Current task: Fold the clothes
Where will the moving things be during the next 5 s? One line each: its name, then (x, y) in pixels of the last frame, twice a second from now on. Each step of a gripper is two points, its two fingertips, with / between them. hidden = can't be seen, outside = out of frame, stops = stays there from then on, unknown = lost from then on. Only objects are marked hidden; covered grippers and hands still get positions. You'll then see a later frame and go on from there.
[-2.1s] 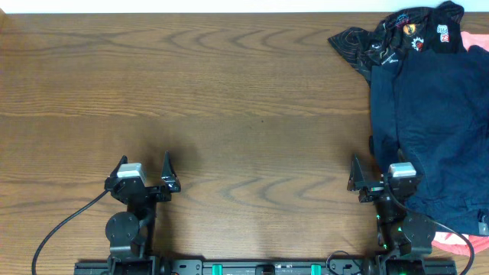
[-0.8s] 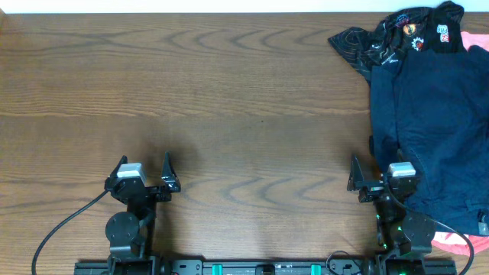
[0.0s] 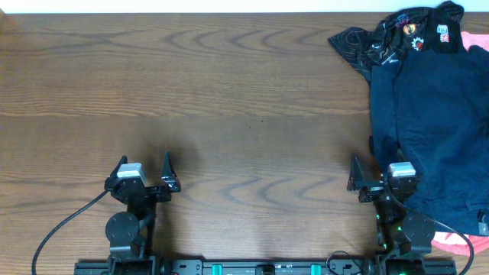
navy blue shorts: (434, 137) (434, 137) (434, 137) (425, 135) (402, 129) (379, 123) (351, 120) (329, 122) (328, 123) (297, 121) (219, 114)
robot's left gripper: (128, 157)/(167, 154) (130, 159)/(168, 154) (131, 159)/(169, 151) (133, 154)/(171, 145) (133, 154)/(171, 145) (134, 154)/(172, 145) (134, 153)/(172, 145) (178, 165)/(208, 155) (239, 179)/(266, 172) (219, 172)/(220, 172) (118, 112)/(146, 90)
robot's right gripper: (353, 154)/(396, 151) (355, 154)/(395, 154) (368, 128)/(410, 132) (396, 144)/(427, 149) (413, 150)/(413, 150) (350, 108)/(350, 108) (242, 121)/(255, 116) (320, 110)/(360, 112) (364, 124)/(404, 135) (366, 130)/(407, 141) (359, 131)/(398, 142)

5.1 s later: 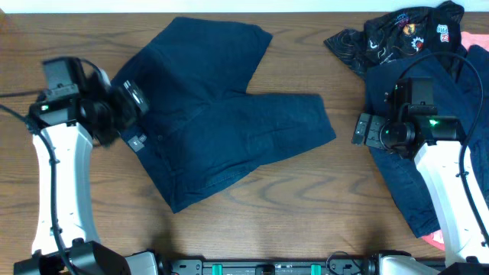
navy blue shorts: (204, 112) (204, 112) (202, 111) (200, 110) (203, 111) (215, 115) (227, 118) (224, 120) (218, 121) (241, 122) (245, 121)
robot's left gripper: (128, 134)/(157, 110) (173, 202)/(202, 179) (186, 212)/(202, 194) (185, 203)/(187, 201) (178, 199)/(179, 199) (177, 184)/(178, 183) (158, 146)/(159, 146) (139, 142)/(153, 119) (139, 175)/(160, 146) (149, 172)/(172, 147) (174, 153)/(190, 140)
robot's right gripper: (356, 132)/(395, 143) (330, 131)/(365, 138) (320, 133)/(353, 145) (295, 130)/(321, 144) (324, 144)/(324, 144) (357, 109)/(357, 109) (315, 56)/(315, 56) (270, 68)/(286, 67) (284, 111)/(300, 109) (316, 129)/(335, 130) (314, 119)/(336, 120)

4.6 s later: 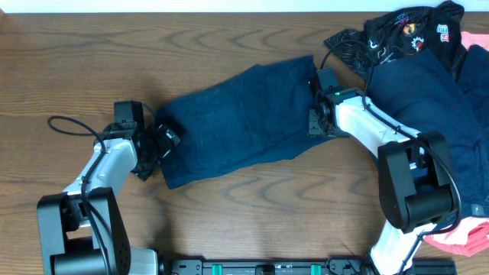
navy blue shorts: (242, 122) (246, 121) (236, 125) (230, 134) (248, 137) (274, 136) (284, 137) (285, 137) (288, 137) (242, 132) (164, 122)
robot's left gripper: (155, 164)/(178, 141) (182, 151)/(187, 147) (176, 145)/(176, 144) (178, 127)/(178, 127) (204, 124)/(205, 123) (268, 121)/(269, 121) (262, 99)/(280, 95) (244, 118)/(264, 113) (253, 133)/(257, 132) (255, 130)/(256, 130) (145, 108)/(145, 108)
robot's right gripper: (317, 129)/(338, 130) (310, 117)/(327, 116) (258, 145)/(261, 145) (203, 175)/(213, 168) (294, 130)/(307, 128) (307, 149)/(319, 147) (341, 143)/(360, 144) (295, 145)/(312, 142) (299, 164)/(317, 164) (302, 159)/(322, 159) (319, 135)/(345, 136)

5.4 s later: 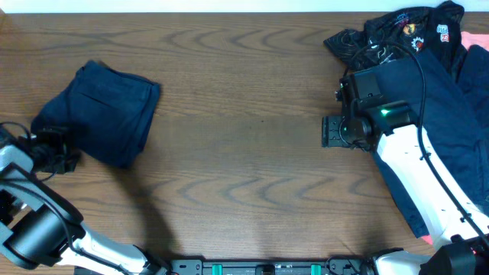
robot's left gripper: (78, 153)/(76, 129) (77, 140)/(78, 106) (161, 138)/(190, 121) (162, 166)/(200, 161) (136, 164)/(179, 161) (132, 166)/(176, 163) (132, 166)/(176, 163) (132, 166)/(175, 163) (132, 166)/(175, 163) (132, 168)/(175, 166) (126, 177)/(165, 170)
robot's right gripper: (325, 134)/(351, 136) (333, 126)/(364, 130) (340, 119)/(375, 128) (354, 137)/(389, 151) (376, 149)/(417, 161) (374, 163)/(414, 176) (376, 153)/(421, 159) (360, 150)/(402, 151) stops

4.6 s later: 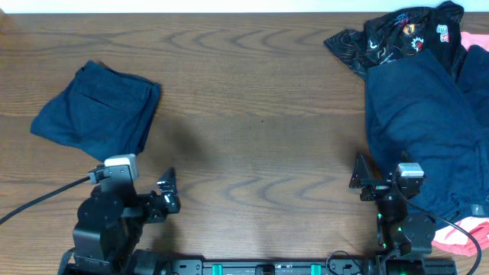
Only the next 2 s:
robot's left gripper: (128, 174)/(171, 171) (128, 173)/(166, 167) (128, 158)/(167, 153) stops

